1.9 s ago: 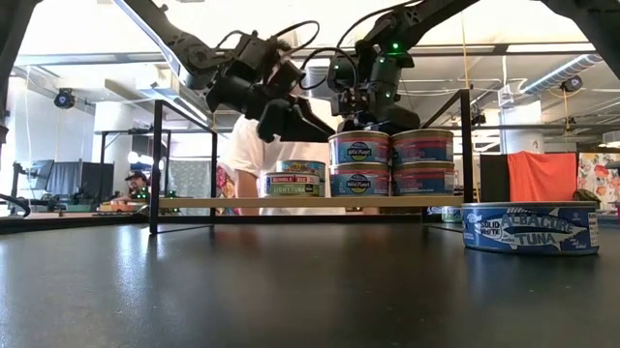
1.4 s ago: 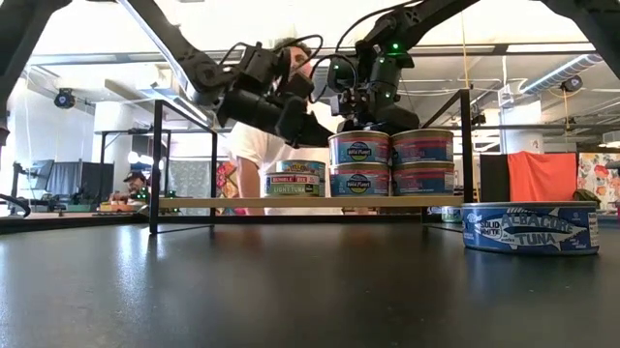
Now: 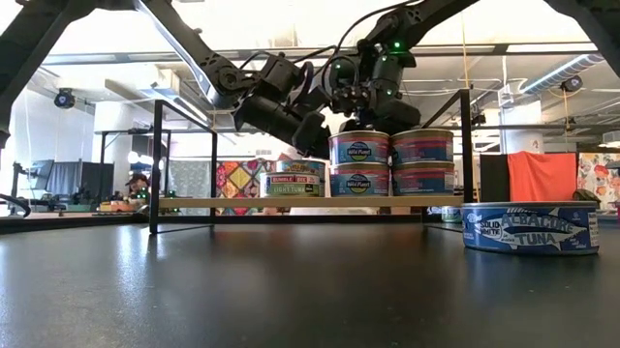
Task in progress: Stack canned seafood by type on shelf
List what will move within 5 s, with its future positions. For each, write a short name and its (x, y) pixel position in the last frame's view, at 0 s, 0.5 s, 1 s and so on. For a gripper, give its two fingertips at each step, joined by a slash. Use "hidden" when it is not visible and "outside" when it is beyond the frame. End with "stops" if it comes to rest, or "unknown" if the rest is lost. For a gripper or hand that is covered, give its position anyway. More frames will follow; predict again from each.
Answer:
left gripper: (347, 164)/(349, 160) (352, 165)/(353, 162) (357, 166)/(356, 162) (357, 164)/(356, 161) (358, 163)/(356, 160) (360, 148)/(357, 146) (363, 124)/(358, 123) (354, 97)/(348, 98) (335, 59)/(329, 60) (308, 21)/(301, 24) outside
right gripper: (362, 165)/(356, 163) (363, 166)/(356, 164) (365, 164)/(356, 162) (367, 151)/(355, 149) (369, 138)/(353, 137) (377, 132)/(364, 130) (388, 129)/(384, 126) (409, 142)/(405, 139) (410, 162)/(405, 159) (399, 162)/(394, 159) (386, 134)/(382, 131)

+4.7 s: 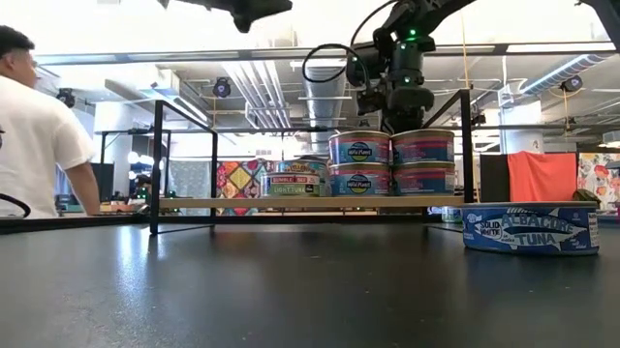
left gripper: (293, 5)/(286, 8) outside outside outside outside outside outside (78, 90)/(74, 90) (82, 74)/(76, 76) (83, 78)/(76, 80) outside
right gripper: (397, 159)/(392, 157) (379, 117)/(375, 114) (362, 77)/(359, 74) (340, 40)/(337, 37) outside outside (542, 67)/(536, 64) (532, 62)/(525, 59) (479, 79)/(472, 76) (459, 100)/(453, 98) (458, 77)/(452, 75)

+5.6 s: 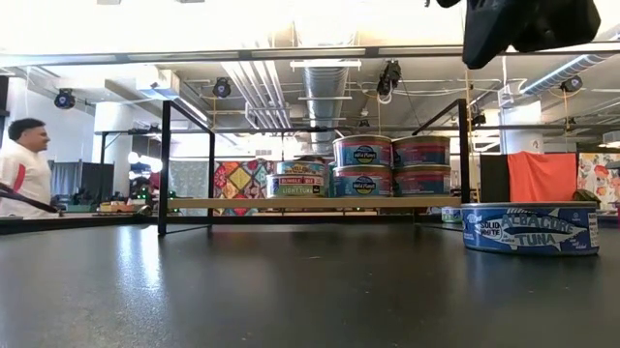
blue albacore tuna can: hidden hidden hidden (12, 244) (12, 244) (115, 241) (157, 241) (161, 242) (158, 241) (142, 239) (132, 238)
left gripper: outside outside outside outside outside (73, 227)/(108, 220) outside (15, 268)/(34, 263) (39, 270)/(64, 260) (40, 277)/(93, 252) (64, 277)/(116, 251)
right gripper: (475, 68)/(467, 64) (481, 35)/(473, 30) outside outside (211, 170)/(201, 159) (241, 206)/(236, 198) (281, 229)/(277, 222) (276, 236)/(272, 228) (249, 248)/(250, 239) (209, 265)/(240, 254) (179, 269)/(224, 262)

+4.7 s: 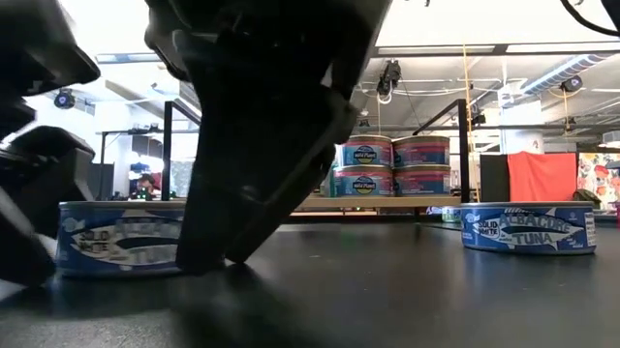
blue albacore tuna can: (136, 239) (130, 238) (143, 238) (155, 236) (171, 217) (202, 147) (221, 146) (209, 164) (210, 170) (221, 178) (234, 185)
left gripper: (41, 280)/(105, 249) (79, 276)/(124, 251) (97, 274)/(134, 251) (135, 263)/(152, 248) (174, 233)/(166, 231) (219, 142)/(170, 169) (249, 144)/(192, 165) (239, 167)/(184, 175) (240, 174)/(186, 182) (243, 178)/(191, 186) (238, 162)/(190, 178)
right gripper: (194, 272)/(235, 260) (170, 267)/(217, 263) (187, 268)/(231, 263) (186, 263)/(232, 261) (203, 227)/(243, 235) (265, 82)/(277, 120) (240, 43)/(249, 58) (239, 106)/(234, 101) (229, 142)/(225, 138) (230, 167)/(226, 164) (238, 179)/(234, 176)

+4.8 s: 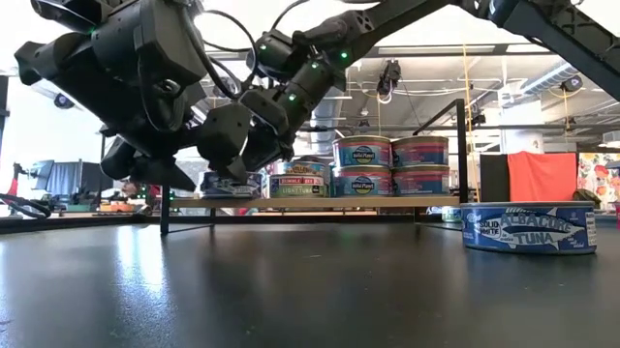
blue albacore tuna can: (232, 185) (238, 186) (242, 187) (245, 188) (248, 188) (249, 189) (249, 189) (245, 189) stops
left gripper: (246, 181)/(196, 189) (223, 123)/(179, 156) (187, 89)/(154, 121) (145, 66)/(124, 84) (102, 44)/(95, 47) (94, 45)/(88, 48) (92, 49)/(86, 52) (90, 49)/(84, 52) outside outside (161, 38)/(153, 43)
right gripper: (236, 179)/(232, 176) (242, 180)/(238, 177) (242, 181)/(237, 178) (238, 182)/(234, 179) (235, 183)/(231, 180) (243, 170)/(239, 167) (262, 180)/(258, 178) (255, 183)/(251, 180) (270, 117)/(265, 114) (422, 27)/(416, 24) (563, 62)/(555, 58)

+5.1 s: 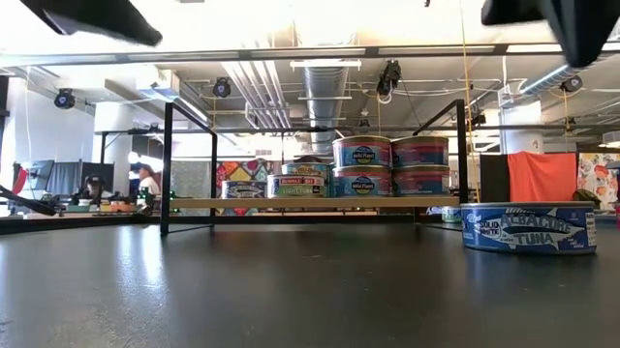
blue albacore tuna can: (530, 228) (521, 228) (440, 232) (440, 232) (450, 232) (456, 232) (467, 232) (456, 225) (356, 83) (278, 93) (243, 125)
left gripper: (161, 38)/(153, 43) (251, 82)/(259, 136) (267, 143)/(275, 180) (312, 205)/(316, 196) (441, 264)/(417, 237) (479, 251)/(431, 238) (501, 255)/(443, 239) (499, 252)/(432, 234) (389, 83)/(322, 95) (295, 94)/(255, 98) (260, 129)/(222, 122)
right gripper: (581, 67)/(573, 63) (538, 220)/(531, 217) (456, 114)/(449, 108) (544, 201)/(530, 200) (528, 217)/(494, 218) (536, 255)/(498, 242) (547, 257)/(506, 242) (534, 253)/(497, 235) (484, 66)/(457, 64) (341, 31)/(337, 15) (278, 104)/(275, 101)

